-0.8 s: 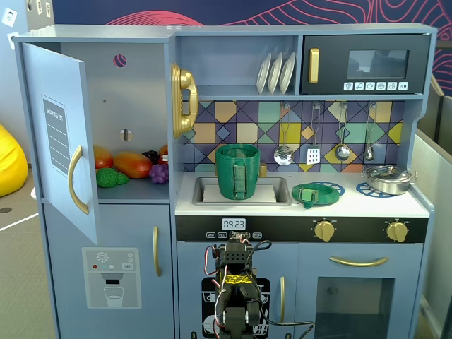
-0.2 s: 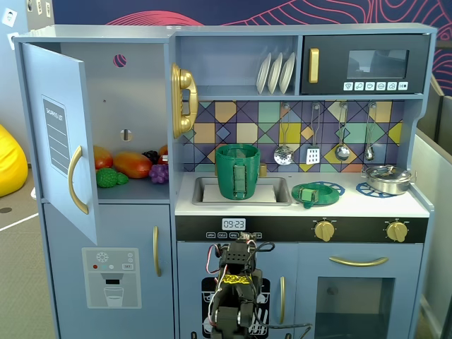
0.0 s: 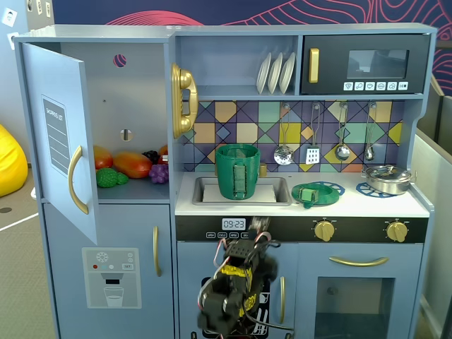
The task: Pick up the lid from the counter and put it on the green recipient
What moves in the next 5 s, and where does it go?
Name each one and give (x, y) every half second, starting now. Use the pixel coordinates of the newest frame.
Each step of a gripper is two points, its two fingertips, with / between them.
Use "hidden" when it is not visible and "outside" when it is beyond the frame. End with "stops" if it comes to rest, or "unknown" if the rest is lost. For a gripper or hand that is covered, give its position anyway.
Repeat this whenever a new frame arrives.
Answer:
green lid: (315, 194) (315, 194) (315, 194) (315, 194) (313, 193) (311, 191) (302, 167) (275, 145) (243, 136) (237, 142) (236, 147)
black robot gripper: (263, 246)/(269, 246) (285, 218)/(299, 220) (299, 198)/(318, 201) (301, 193)/(317, 196) (301, 192)/(314, 194) (298, 190)/(311, 192) (290, 164)/(303, 166) (265, 143)/(278, 144) (236, 134)/(250, 134) (231, 141)/(245, 141) (231, 146)/(244, 146)

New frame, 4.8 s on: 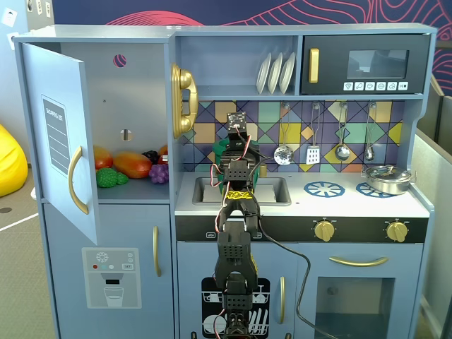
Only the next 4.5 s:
black robot gripper: (230, 145)/(244, 145) (231, 146)/(245, 146) (232, 147)/(246, 147) (233, 148)/(246, 148) (232, 148)/(246, 148) (232, 149)/(252, 149) (230, 147)/(251, 147) (233, 181)/(250, 182) (237, 237)/(248, 237) (234, 256)/(241, 256)

